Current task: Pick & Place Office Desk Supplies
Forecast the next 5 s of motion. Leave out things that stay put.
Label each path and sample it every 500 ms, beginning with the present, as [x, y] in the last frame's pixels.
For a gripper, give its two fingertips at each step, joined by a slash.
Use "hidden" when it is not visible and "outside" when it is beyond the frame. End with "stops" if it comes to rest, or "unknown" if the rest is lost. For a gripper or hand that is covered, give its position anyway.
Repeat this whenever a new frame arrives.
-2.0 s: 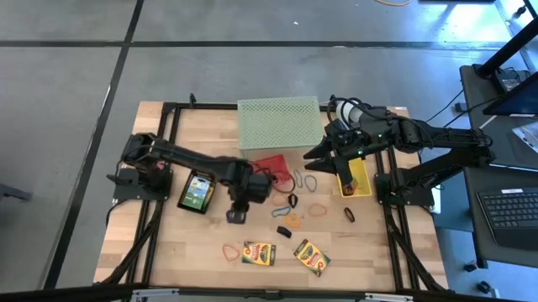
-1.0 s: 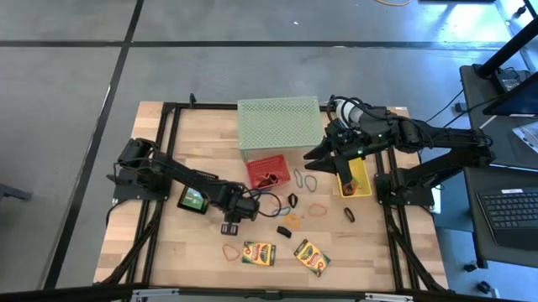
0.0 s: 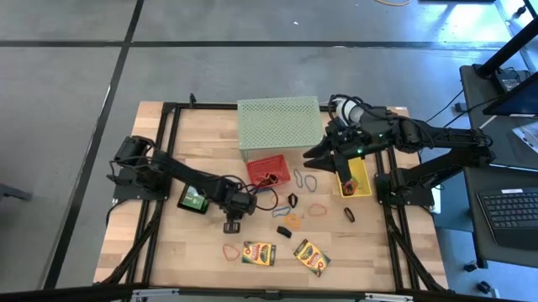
blue hair tie: hidden hidden [261, 192] [281, 156] [283, 152] [284, 151] [293, 151] [314, 151] [335, 150] [351, 154] hidden
robot's left gripper: [237, 217]/[237, 218] [243, 218]/[243, 218] [264, 188]/[264, 188] [284, 153]/[284, 153] [286, 148]/[286, 148] [286, 151]/[286, 151] [286, 150]/[286, 151] [286, 151]/[286, 155] [282, 156]/[281, 162] [265, 189]/[264, 195] [261, 196]/[261, 203]
robot's right gripper: [304, 165]/[303, 156] [303, 163]/[304, 155] [297, 174]/[299, 166] [291, 162]/[297, 155] [283, 160]/[289, 154] [278, 155]/[284, 150] [281, 154]/[281, 153] [285, 151]/[285, 151] [319, 143]/[319, 143] [357, 168]/[357, 168] [353, 187]/[354, 186]

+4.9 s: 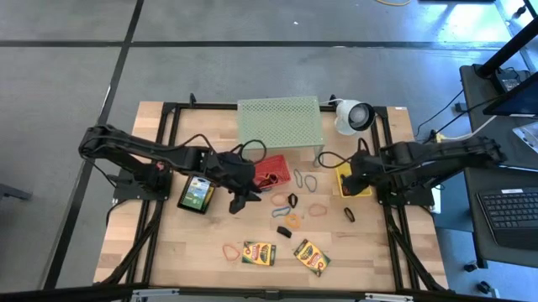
black hair tie: [349, 215] [349, 215] [349, 215] [349, 215] hidden hidden hidden hidden [300, 192] [275, 176] [268, 172]
robot's left gripper: [261, 194]/[261, 201] [261, 196]/[261, 203] [261, 196]/[261, 203] [261, 196]/[261, 203] [260, 193]/[260, 199] [259, 195]/[260, 200] [259, 195]/[259, 200] [259, 194]/[260, 199] [263, 179]/[263, 183] [255, 159]/[256, 162] [254, 158]/[255, 161]
robot's right gripper: [356, 184]/[356, 184] [352, 185]/[352, 185] [348, 185]/[355, 181] [346, 192]/[352, 187] [353, 210]/[358, 207] [346, 217]/[353, 212] [346, 219]/[349, 216] [329, 220]/[329, 219] [297, 189]/[297, 189] [276, 177]/[276, 177] [272, 172]/[272, 172]

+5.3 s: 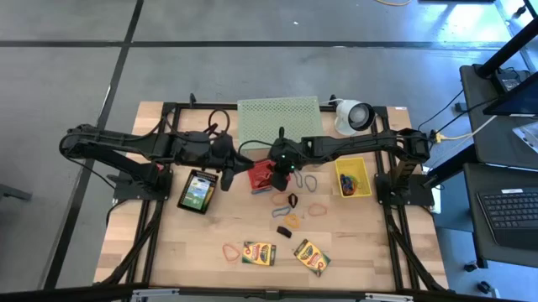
robot's right gripper: [272, 170]/[272, 169] [269, 172]/[271, 168] [266, 173]/[269, 165] [276, 157]/[278, 154] [306, 133]/[306, 133] [321, 128]/[321, 128] [328, 125]/[328, 125] [328, 125]/[328, 125] [325, 129]/[325, 129] [317, 130]/[317, 130] [325, 135]/[326, 134]

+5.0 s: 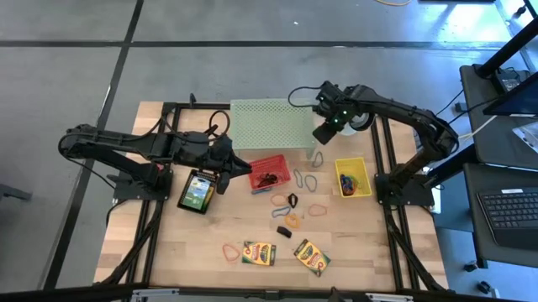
robot's right gripper: [325, 135]/[326, 134] [329, 139]/[331, 136] [326, 163]/[328, 160] [319, 173]/[320, 170] [316, 176]/[317, 171] [316, 172]/[318, 164] [314, 171]/[317, 163] [316, 168]/[316, 167] [316, 169]/[316, 169] [316, 175]/[316, 175] [296, 169]/[296, 169]

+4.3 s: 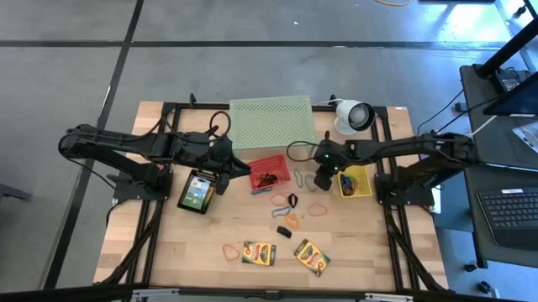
robot's left gripper: [251, 171]/[251, 174] [251, 170]/[251, 174] [251, 166]/[252, 169] [251, 169]/[251, 172] [251, 169]/[251, 172] [250, 173]/[250, 176] [261, 183]/[261, 186] [271, 193]/[270, 197] [279, 201]/[276, 209] [277, 203]/[273, 211] [275, 203]/[272, 209]
robot's right gripper: [317, 173]/[317, 173] [306, 172]/[306, 172] [280, 173]/[280, 173] [268, 172]/[268, 172] [268, 174]/[269, 171] [267, 170]/[272, 163] [291, 157]/[295, 152] [315, 153]/[318, 149] [323, 157]/[327, 154] [335, 160]/[338, 157] [338, 160]/[341, 156]

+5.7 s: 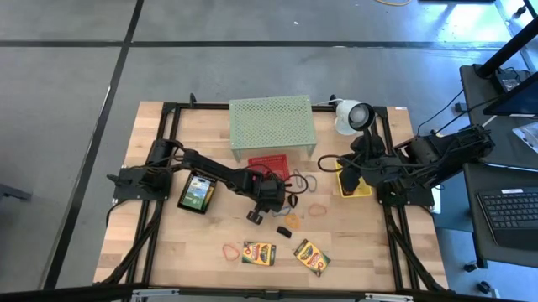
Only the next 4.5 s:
robot's left gripper: [273, 208]/[272, 210] [273, 210]/[272, 210] [280, 201]/[280, 201] [283, 191]/[283, 191] [277, 176]/[276, 176] [267, 182]/[267, 182] [264, 183]/[264, 184] [269, 182]/[269, 187] [260, 201]/[257, 207] [249, 222]/[245, 228]

